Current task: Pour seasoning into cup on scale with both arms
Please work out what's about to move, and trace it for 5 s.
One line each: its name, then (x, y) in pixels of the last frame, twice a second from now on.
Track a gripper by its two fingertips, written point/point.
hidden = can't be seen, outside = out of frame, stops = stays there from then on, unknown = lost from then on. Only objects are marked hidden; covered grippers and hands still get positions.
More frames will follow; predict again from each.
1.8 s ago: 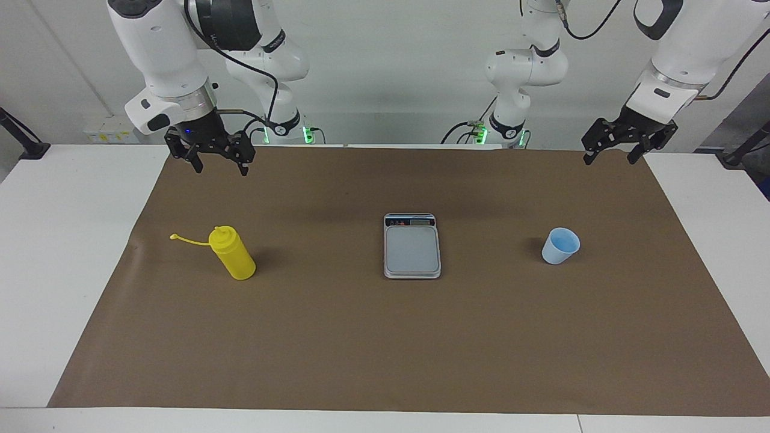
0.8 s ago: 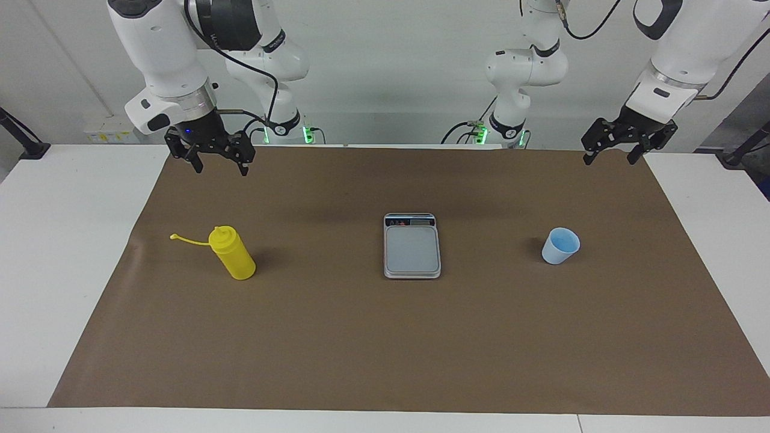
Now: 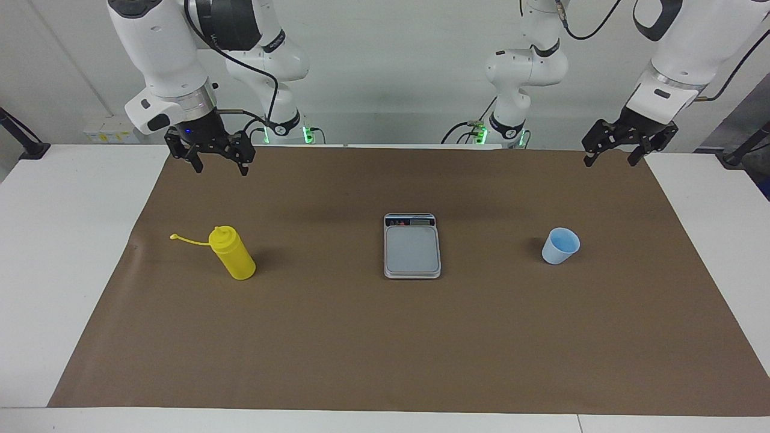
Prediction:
light blue cup: (561, 245) (561, 245) (561, 245) (561, 245) (561, 245) (561, 245) (566, 246) (523, 247) (465, 247) (429, 244) (419, 241)
robot's left gripper: (591, 177)/(631, 176) (586, 202)/(621, 199) (576, 233)/(608, 228) (566, 244)/(596, 239) (563, 246)/(587, 242) (573, 245)/(574, 244) (585, 242)/(586, 242) (539, 248)/(541, 248) (473, 241)/(474, 240) (441, 242)/(442, 241) (429, 237)/(430, 237)

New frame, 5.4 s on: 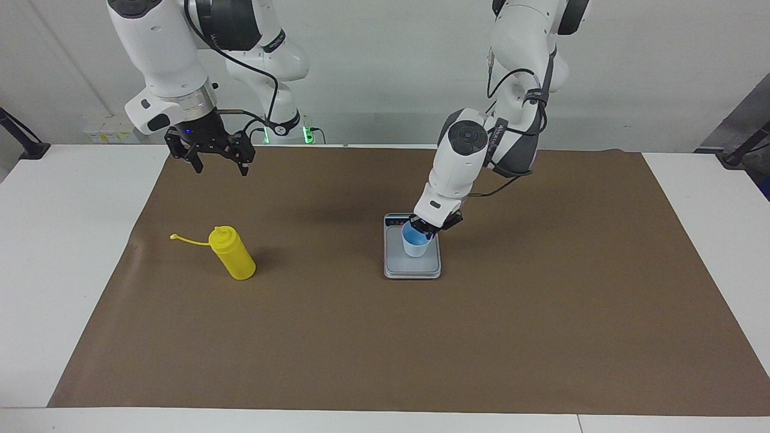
robot's left gripper: (427, 235)/(429, 235) (427, 235)/(429, 235) (420, 236)/(436, 234) (432, 234)/(465, 228) (474, 228)/(509, 222) (532, 212)/(570, 209) (587, 192)/(627, 195) (610, 176)/(654, 179) (603, 176)/(645, 177) (596, 172)/(638, 173) (597, 172)/(638, 172)
robot's right gripper: (201, 170)/(243, 173) (201, 170)/(243, 173) (201, 170)/(243, 173) (200, 170)/(242, 173) (200, 170)/(242, 173) (184, 177)/(227, 175) (164, 191)/(206, 182) (178, 217)/(211, 197) (194, 243)/(223, 219) (207, 253)/(235, 230) (221, 263)/(248, 240)

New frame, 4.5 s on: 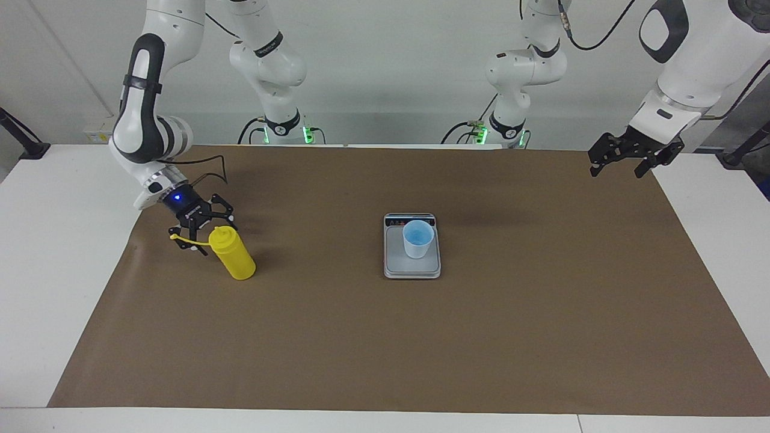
yellow squeeze bottle: (232, 253) (232, 253) (232, 253) (233, 253) (235, 254) (235, 254) (221, 252) (232, 252) (258, 251) (302, 247) (315, 244)
robot's right gripper: (208, 254)/(236, 231) (222, 263)/(248, 240) (223, 265)/(250, 242) (222, 270)/(249, 246) (230, 273)/(257, 249) (233, 272)/(250, 258) (224, 270)/(239, 257) (248, 271)/(263, 259) (284, 270)/(298, 259) (303, 265)/(315, 254) (319, 256)/(327, 245)

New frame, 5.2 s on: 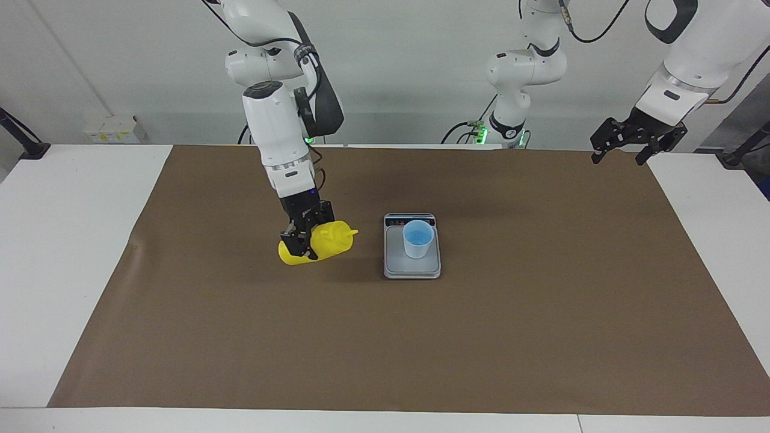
yellow squeeze bottle: (316, 243) (345, 238) (348, 245) (365, 249) (372, 248) (371, 248) (369, 248) (369, 248) (367, 245) (361, 239) (331, 240)
robot's right gripper: (326, 252)/(333, 242) (343, 256)/(345, 247) (348, 268)/(347, 259) (368, 268)/(362, 261) (372, 264)/(365, 257) (370, 264)/(363, 257) (369, 264)/(362, 257) (369, 264)/(363, 257) (368, 261)/(362, 254) (342, 253)/(343, 245) (325, 258)/(331, 249)

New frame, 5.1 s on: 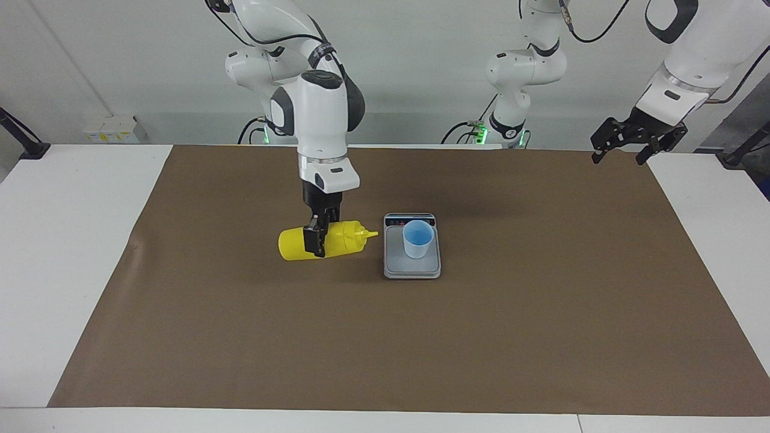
yellow squeeze bottle: (324, 241) (287, 246) (276, 256) (265, 257) (267, 257) (265, 257) (264, 256) (258, 257) (253, 258) stops
robot's right gripper: (319, 259)/(326, 249) (287, 265)/(295, 252) (277, 274)/(287, 262) (267, 276)/(278, 265) (269, 275)/(281, 265) (268, 274)/(281, 265) (267, 273)/(280, 263) (262, 273)/(276, 263) (239, 275)/(272, 255) (235, 274)/(268, 256) (234, 265)/(266, 252)

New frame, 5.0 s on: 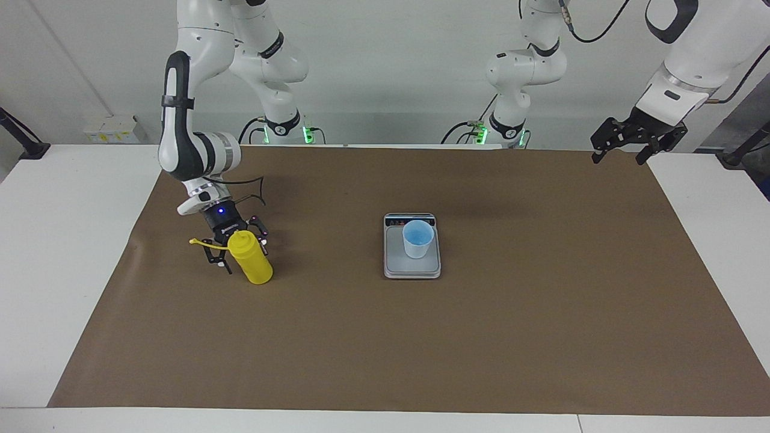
robot's right gripper: (235, 267)/(267, 253) (225, 254)/(258, 244) (213, 249)/(245, 241) (183, 248)/(217, 241) (133, 251)/(171, 245) (97, 263)/(136, 256) (72, 277)/(107, 267) (66, 282)/(103, 266) (52, 273)/(102, 254) (73, 259)/(130, 243) (134, 230)/(185, 223)

